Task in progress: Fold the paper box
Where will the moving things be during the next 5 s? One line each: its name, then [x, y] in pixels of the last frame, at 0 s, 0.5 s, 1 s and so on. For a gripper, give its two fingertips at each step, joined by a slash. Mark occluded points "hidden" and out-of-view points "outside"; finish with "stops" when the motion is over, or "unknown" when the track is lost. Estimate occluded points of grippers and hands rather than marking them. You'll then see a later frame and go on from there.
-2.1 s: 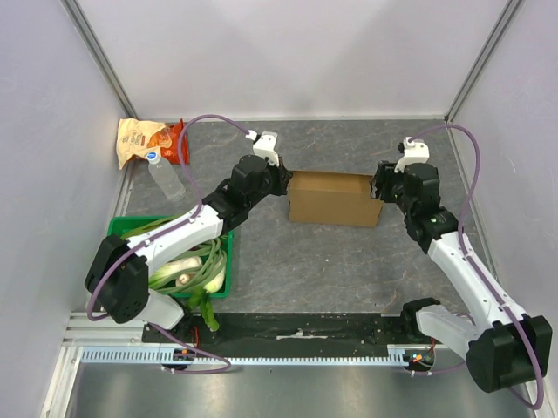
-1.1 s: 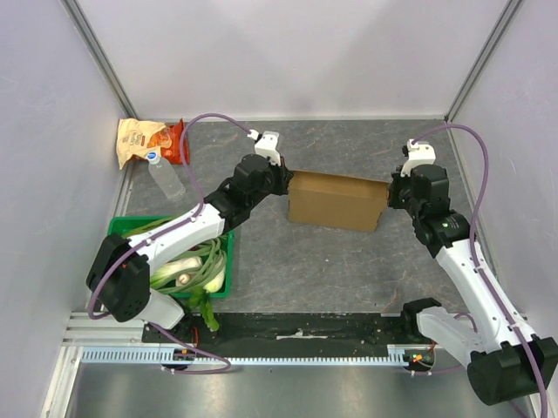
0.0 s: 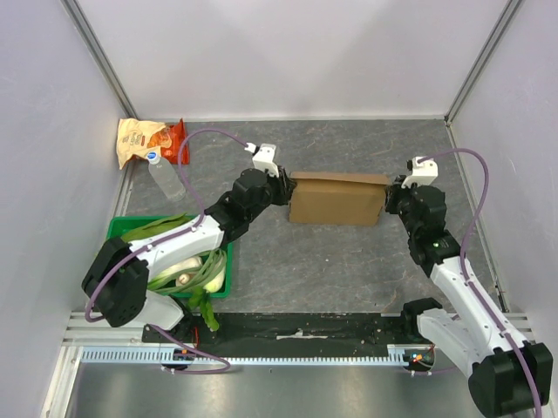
robot's left gripper: [290, 182]/[296, 183] [276, 181]/[292, 184] [306, 160]/[306, 160] [310, 186]/[310, 186] [305, 176]/[311, 175] [304, 167]/[306, 167] [309, 179]/[310, 179] [308, 182]/[309, 182] [310, 187]/[310, 187] stops
robot's right gripper: [386, 187]/[388, 187] [377, 193]/[405, 192] [389, 158]/[389, 158] [384, 178]/[384, 178] [385, 167]/[397, 171] [361, 191]/[369, 196] [331, 196]/[337, 204] [332, 190]/[335, 196] [335, 191]/[342, 200] [385, 149]/[390, 153] [380, 166]/[381, 166]

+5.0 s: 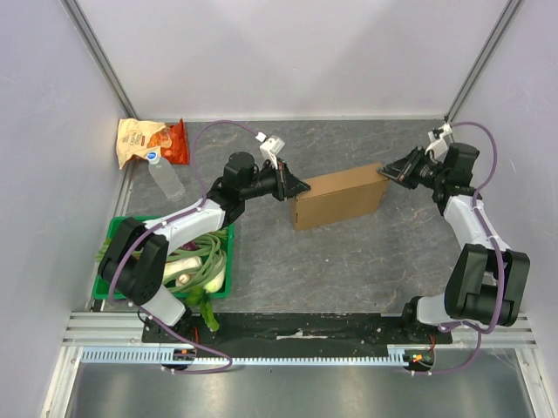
brown cardboard box: [340, 196] [340, 196] [339, 196] [338, 196] [340, 199] [340, 200] [340, 200] [336, 197] [304, 176] [271, 155] [253, 142]
robot's left gripper: [309, 188]/[309, 188] [309, 187]/[311, 188] [310, 194]/[313, 195] [308, 193]/[311, 195] [305, 236]/[313, 240] [294, 218]/[304, 224] [288, 235]/[303, 233] [298, 211]/[311, 205] [278, 184]/[286, 178] [233, 149]/[241, 142] [216, 137]/[224, 130]
robot's right gripper: [380, 170]/[380, 170] [384, 157]/[384, 158] [381, 166]/[381, 166] [380, 174]/[380, 174] [388, 194]/[403, 203] [363, 220]/[382, 231] [346, 189]/[372, 186] [377, 181]/[397, 186] [351, 179]/[358, 182] [302, 147]/[308, 151] [283, 134]/[289, 138]

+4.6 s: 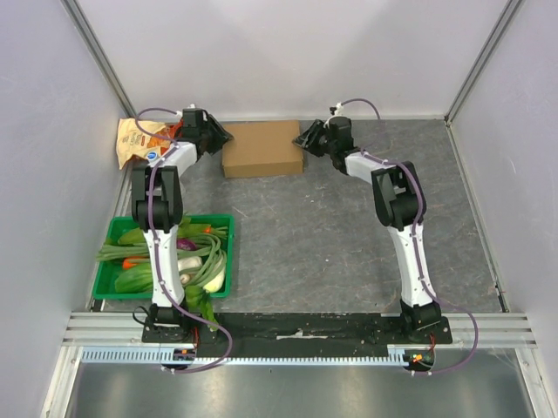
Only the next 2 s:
brown cardboard box: [262, 149] [249, 139] [244, 143] [248, 146] [248, 146]
robot's left gripper: [226, 145]/[234, 138] [214, 134]/[222, 127] [207, 133]/[221, 122] [196, 79]/[214, 69] [193, 120]/[214, 124]
robot's right gripper: [294, 142]/[300, 146] [280, 134]/[287, 138] [269, 135]/[282, 143] [320, 133]/[342, 139] [384, 142]/[420, 140]

